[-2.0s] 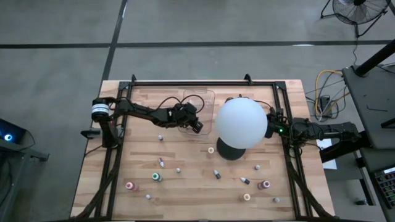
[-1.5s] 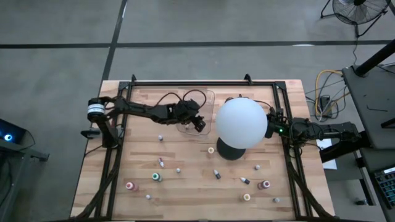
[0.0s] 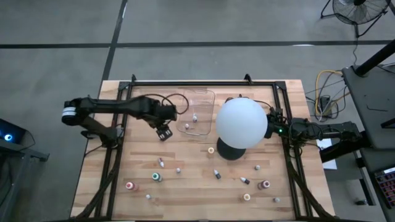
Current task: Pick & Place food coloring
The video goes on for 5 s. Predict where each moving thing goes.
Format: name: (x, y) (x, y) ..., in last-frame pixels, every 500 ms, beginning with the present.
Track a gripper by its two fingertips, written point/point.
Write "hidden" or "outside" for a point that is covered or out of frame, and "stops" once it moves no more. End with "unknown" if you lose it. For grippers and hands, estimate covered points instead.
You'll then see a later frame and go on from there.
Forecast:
robot's left gripper: (160, 123)/(164, 129) (158, 130)/(162, 136) (158, 135)/(162, 141) (159, 136)/(162, 142) (159, 137)/(161, 140) (161, 137)/(162, 138) (161, 131)/(162, 132) (160, 123)/(160, 124) (168, 119)/(168, 120) (180, 109)/(181, 110) (186, 102)/(187, 103)

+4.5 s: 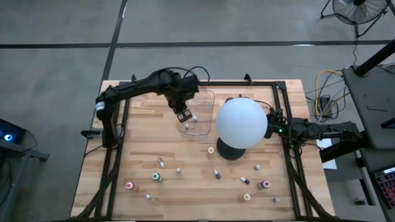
robot's left gripper: (180, 109)/(181, 110) (186, 102)/(187, 103) (189, 106)/(189, 106) (189, 112)/(189, 113) (189, 116)/(190, 117) (189, 116)/(190, 118) (186, 110)/(190, 116) (177, 110)/(182, 119) (161, 126)/(165, 136) (158, 141)/(163, 151) (166, 153)/(170, 163)

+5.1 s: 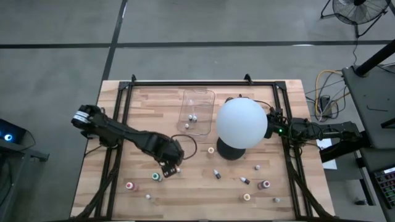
robot's left gripper: (166, 155)/(170, 166) (172, 162)/(173, 173) (176, 162)/(177, 173) (178, 162)/(178, 173) (178, 164)/(178, 172) (177, 166)/(177, 169) (179, 162)/(179, 164) (184, 148)/(184, 150) (181, 133)/(182, 135) (187, 112)/(187, 114) (193, 104)/(193, 106)

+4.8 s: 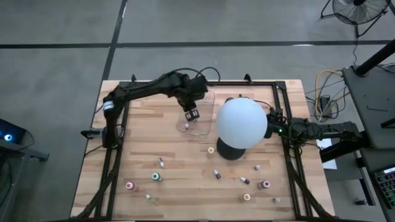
robot's left gripper: (191, 105)/(191, 107) (194, 106)/(195, 107) (194, 109)/(195, 110) (193, 112)/(193, 113) (193, 111)/(194, 113) (193, 107)/(196, 112) (189, 102)/(194, 111) (177, 110)/(182, 120) (168, 123)/(171, 135) (168, 133)/(167, 146) (172, 139)/(169, 151)

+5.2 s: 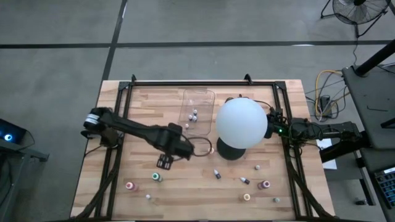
green thread spool: (157, 177) (157, 177) (157, 177) (157, 177) (156, 177) (154, 176) (151, 176) (149, 175) stops
robot's left gripper: (174, 143)/(170, 155) (175, 153)/(171, 164) (171, 159)/(167, 169) (168, 164)/(163, 175) (166, 164)/(161, 175) (163, 163)/(158, 173) (164, 164)/(157, 173) (165, 163)/(156, 170) (167, 162)/(158, 169) (168, 162)/(160, 166) (166, 162)/(160, 165)

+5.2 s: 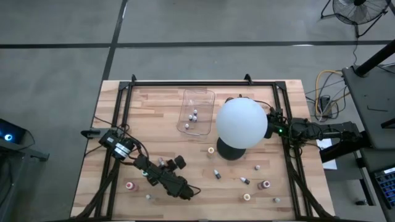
robot's left gripper: (166, 162)/(161, 165) (166, 162)/(164, 163) (166, 161)/(165, 162) (167, 161)/(166, 163) (165, 155)/(164, 157) (165, 147)/(165, 148) (175, 134)/(176, 136) (186, 104)/(187, 105) (193, 91)/(194, 92) (196, 99)/(197, 100) (202, 101)/(203, 102)

